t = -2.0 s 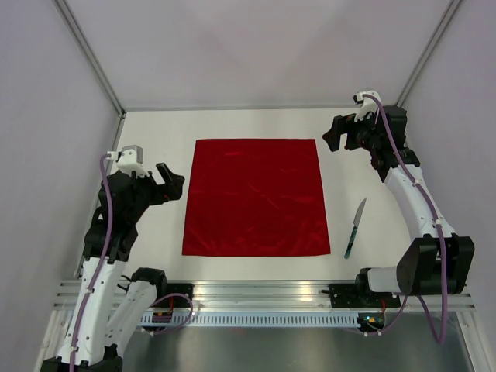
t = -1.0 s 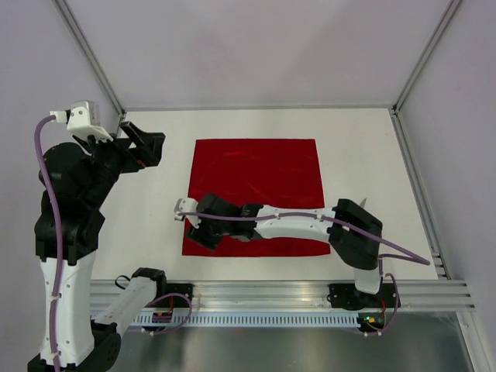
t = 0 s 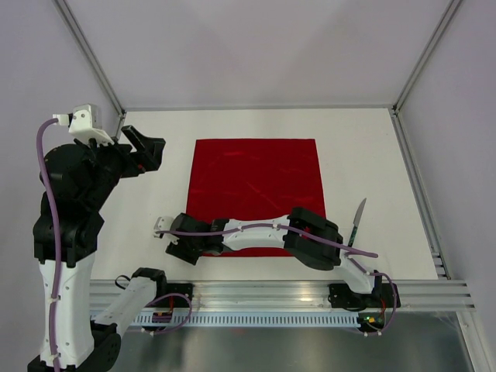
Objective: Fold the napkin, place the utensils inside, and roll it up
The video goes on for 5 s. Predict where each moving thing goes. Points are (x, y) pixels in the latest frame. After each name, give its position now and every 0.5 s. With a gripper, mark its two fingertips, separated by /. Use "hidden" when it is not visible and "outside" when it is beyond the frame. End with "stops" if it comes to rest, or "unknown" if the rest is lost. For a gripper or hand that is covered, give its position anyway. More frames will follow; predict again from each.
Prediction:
red napkin: (257, 198) (257, 198) (257, 198) (257, 198) (257, 198) (257, 198) (257, 198) (257, 198) (259, 196) (261, 193) (265, 188)
robot's left gripper: (133, 144)/(163, 139) (135, 148)/(164, 143) (136, 150)/(165, 145) (137, 151)/(166, 146) (138, 151)/(167, 146) (138, 151)/(167, 146) (139, 152)/(168, 147) (139, 151)/(168, 146) (140, 151)/(169, 146) (142, 151)/(170, 146) (144, 151)/(172, 145)
robot's right gripper: (185, 257)/(190, 242) (185, 252)/(188, 245) (187, 246)/(187, 246) (186, 243)/(186, 243) (178, 249)/(183, 236) (182, 252)/(187, 240) (184, 249)/(186, 245) (187, 245)/(187, 245) (191, 236)/(191, 236) (201, 215)/(201, 215) (227, 186)/(227, 186)

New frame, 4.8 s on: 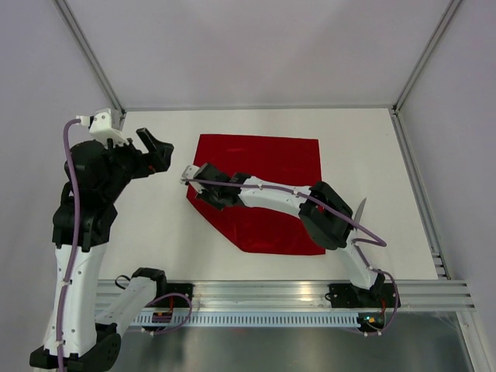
red napkin: (263, 191) (268, 185) (274, 180) (278, 177) (281, 174) stops
robot's left gripper: (142, 150)/(171, 145) (148, 152)/(176, 147) (156, 155)/(183, 151) (167, 151)/(191, 146) (169, 152)/(193, 147) (170, 152)/(194, 147) (170, 152)/(194, 147) (171, 152)/(195, 147) (171, 153)/(195, 148) (173, 156)/(197, 151) (183, 164)/(203, 158)
robot's right gripper: (217, 199)/(217, 199) (241, 169)/(241, 169) (264, 156)/(264, 156) (280, 146)/(280, 146) (295, 137)/(295, 137) (303, 133)/(303, 133) (306, 133)/(306, 133) (311, 132)/(311, 132) (312, 133)/(312, 133) (311, 136)/(319, 132) (337, 153)/(350, 150)

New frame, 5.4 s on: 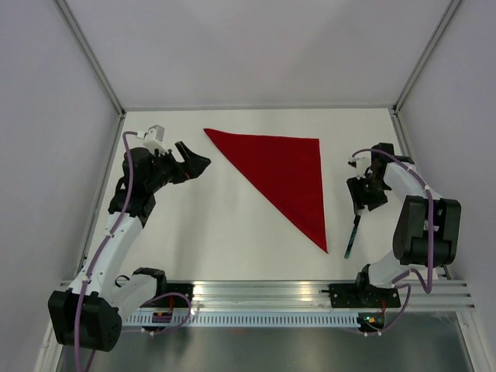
green-handled knife: (356, 228) (356, 228) (356, 228) (353, 229) (349, 210) (330, 183) (295, 167) (267, 172) (260, 174) (257, 174) (255, 175)
robot's left gripper: (190, 165)/(208, 160) (193, 165)/(211, 161) (193, 165)/(211, 161) (193, 165)/(211, 161) (193, 165)/(211, 161) (192, 161)/(210, 156) (188, 151)/(207, 146) (184, 153)/(204, 146) stops
robot's right gripper: (356, 212)/(368, 209) (351, 225)/(363, 222) (351, 234)/(360, 230) (351, 231)/(354, 230) (349, 215)/(350, 215) (340, 176)/(341, 176) (291, 169)/(292, 168) (264, 176)/(265, 176) (261, 177)/(262, 177) (257, 176)/(258, 176) (256, 177)/(257, 177)

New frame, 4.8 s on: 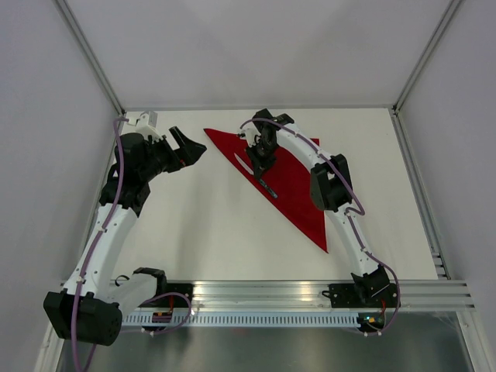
robot's left gripper: (184, 154)/(204, 147) (185, 154)/(204, 147) (185, 154)/(205, 147) (186, 155)/(205, 148) (186, 154)/(205, 147) (187, 152)/(206, 145) (220, 149)/(242, 153) (241, 164)/(262, 176) (227, 162)/(251, 170) (215, 156)/(241, 161) (215, 158)/(241, 163)
robot's right gripper: (257, 178)/(257, 177) (256, 177)/(256, 177) (256, 178)/(256, 178) (256, 179)/(257, 178) (258, 180)/(258, 180) (257, 181)/(262, 179) (276, 157)/(283, 154) (310, 162)/(316, 160) (274, 190)/(280, 185) (266, 192)/(272, 187) (269, 191)/(270, 190)

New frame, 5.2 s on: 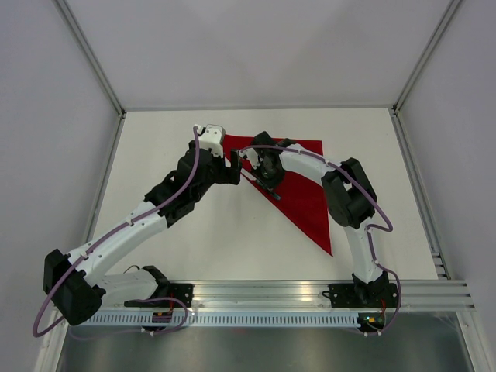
robot's left gripper: (215, 158)/(241, 163) (215, 158)/(240, 163) (217, 160)/(242, 165) (218, 160)/(242, 165) (218, 161)/(243, 166) (229, 160)/(253, 167) (292, 217)/(305, 239) (312, 240)/(319, 264) (329, 241)/(333, 258) (330, 248)/(330, 248) (318, 195)/(318, 195)
robot's right gripper: (270, 191)/(271, 190) (269, 191)/(270, 191) (274, 193)/(274, 192) (275, 195)/(276, 194) (274, 196)/(275, 195) (274, 184)/(280, 181) (333, 144)/(341, 145) (335, 149)/(342, 149) stops

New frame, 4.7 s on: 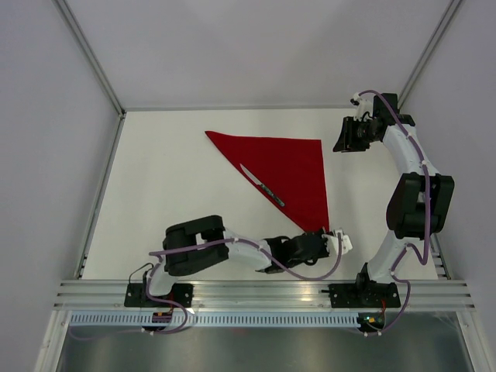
red napkin: (285, 175) (281, 167) (277, 164) (276, 163) (275, 162) (275, 162) (275, 162) (275, 162) (275, 163) (273, 164) (270, 164)
robot's left gripper: (331, 237)/(331, 237) (286, 175)/(286, 175) (254, 166)/(254, 166) (249, 162)/(249, 162) (244, 162)/(244, 162) (223, 152)/(232, 147) (207, 140)/(214, 135) (208, 140)/(214, 135) (211, 139)/(211, 139) (205, 148)/(205, 148) (202, 155)/(202, 155)
robot's right gripper: (335, 149)/(341, 150) (335, 149)/(342, 149) (334, 149)/(340, 150) (331, 150)/(337, 150) (328, 150)/(335, 150) (328, 151)/(334, 150) (327, 151)/(334, 150) (327, 151)/(334, 150) (324, 152)/(330, 151) (319, 153)/(325, 152) (303, 161)/(309, 159)

